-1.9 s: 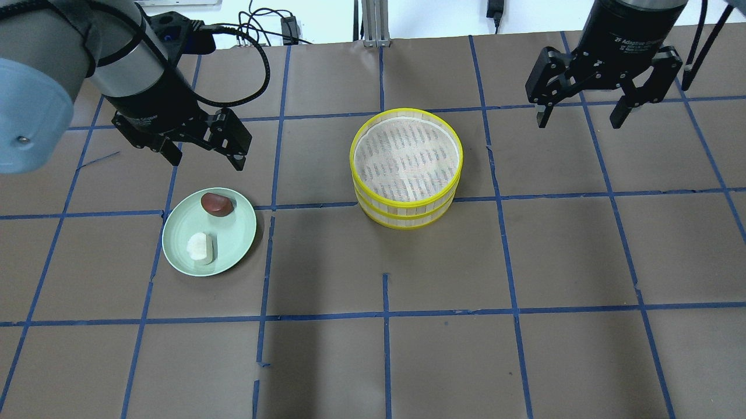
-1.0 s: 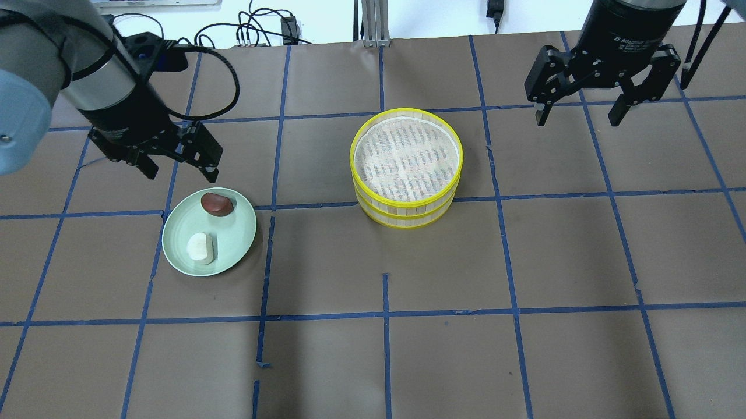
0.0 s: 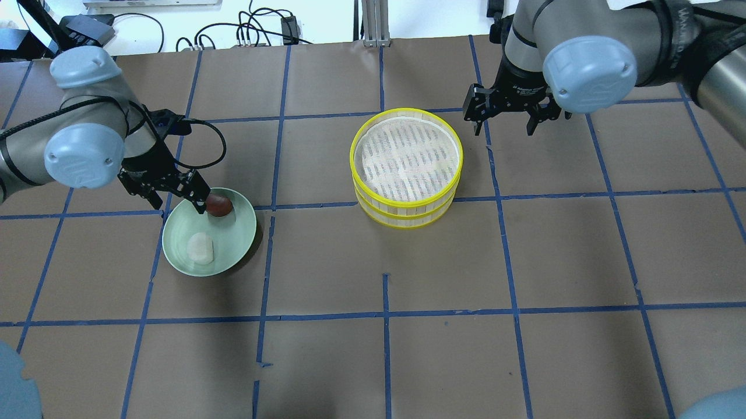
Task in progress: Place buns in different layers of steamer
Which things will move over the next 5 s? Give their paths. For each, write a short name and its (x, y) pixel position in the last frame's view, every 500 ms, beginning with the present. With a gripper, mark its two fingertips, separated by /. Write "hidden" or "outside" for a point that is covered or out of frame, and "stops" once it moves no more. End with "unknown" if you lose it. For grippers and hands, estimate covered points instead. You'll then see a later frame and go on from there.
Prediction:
white bun: (200, 248) (200, 247) (199, 243) (191, 210) (221, 165) (306, 135) (374, 141) (380, 146) (386, 153) hidden hidden
yellow-rimmed steamer layer: (406, 162) (405, 162) (401, 162) (401, 158) (431, 146) (497, 128) (513, 132) (513, 134) (508, 129) (485, 130) (446, 135)
robot's left gripper: (168, 217)/(208, 221) (178, 240)/(217, 241) (190, 248)/(214, 248) (186, 203)/(190, 203) (200, 158)/(207, 158) (296, 127)/(302, 125) (371, 137)/(379, 134) (363, 141)/(399, 125) (309, 132)/(349, 124) (207, 177)/(248, 171) (189, 219)/(228, 212)
robot's right gripper: (469, 134)/(516, 135) (436, 141)/(481, 143) (439, 156)/(463, 157) (451, 156)/(455, 156) (479, 142)/(483, 143) (560, 117)/(564, 117) (569, 126)/(573, 126) (568, 128)/(573, 128) (567, 127)/(572, 127) (532, 126)/(536, 126) (479, 139)/(483, 140)

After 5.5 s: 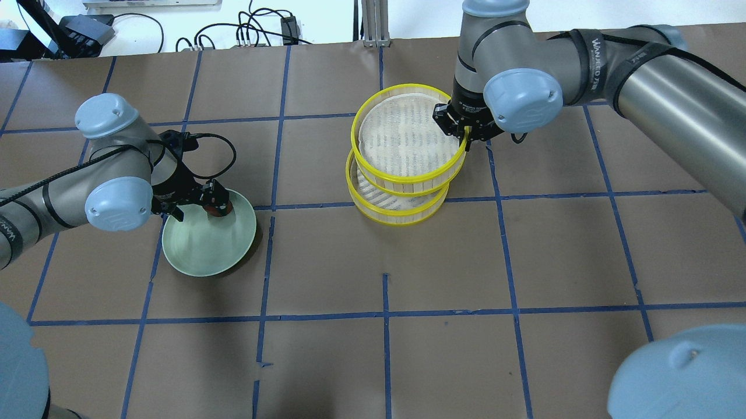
brown bun: (217, 205) (217, 205) (217, 205) (217, 205) (206, 196) (204, 176) (220, 156) (347, 122) (384, 125) (363, 147) (364, 149)
yellow-rimmed steamer layer: (409, 140) (404, 147) (400, 152) (400, 155) (397, 158) stops
robot's left gripper: (185, 217)/(224, 212) (192, 201)/(231, 193) (200, 203)/(236, 197) (201, 206)/(236, 202) (201, 204)/(213, 203) (191, 174)/(198, 174) (247, 144)/(252, 144) (350, 122)/(354, 119) (381, 126)/(397, 115) (369, 129)/(406, 102) (347, 125)/(390, 112)
robot's right gripper: (461, 147)/(465, 148) (455, 155)/(459, 155) (452, 157)/(456, 158) (452, 163)/(456, 164) (449, 166)/(453, 166) (447, 167)/(457, 169) (449, 139)/(495, 148) (517, 107)/(576, 112) (531, 103)/(595, 107) stops

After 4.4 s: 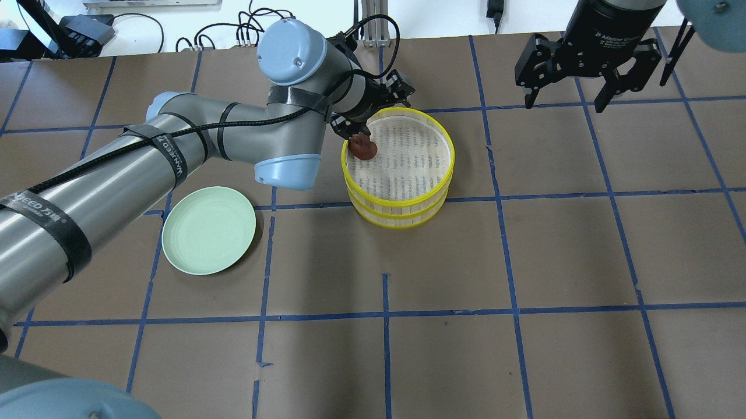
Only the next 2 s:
robot's left gripper: (372, 129)/(405, 104) (360, 127)/(401, 109) (268, 124)/(313, 117) (177, 158)/(233, 153) (155, 177)/(215, 173)

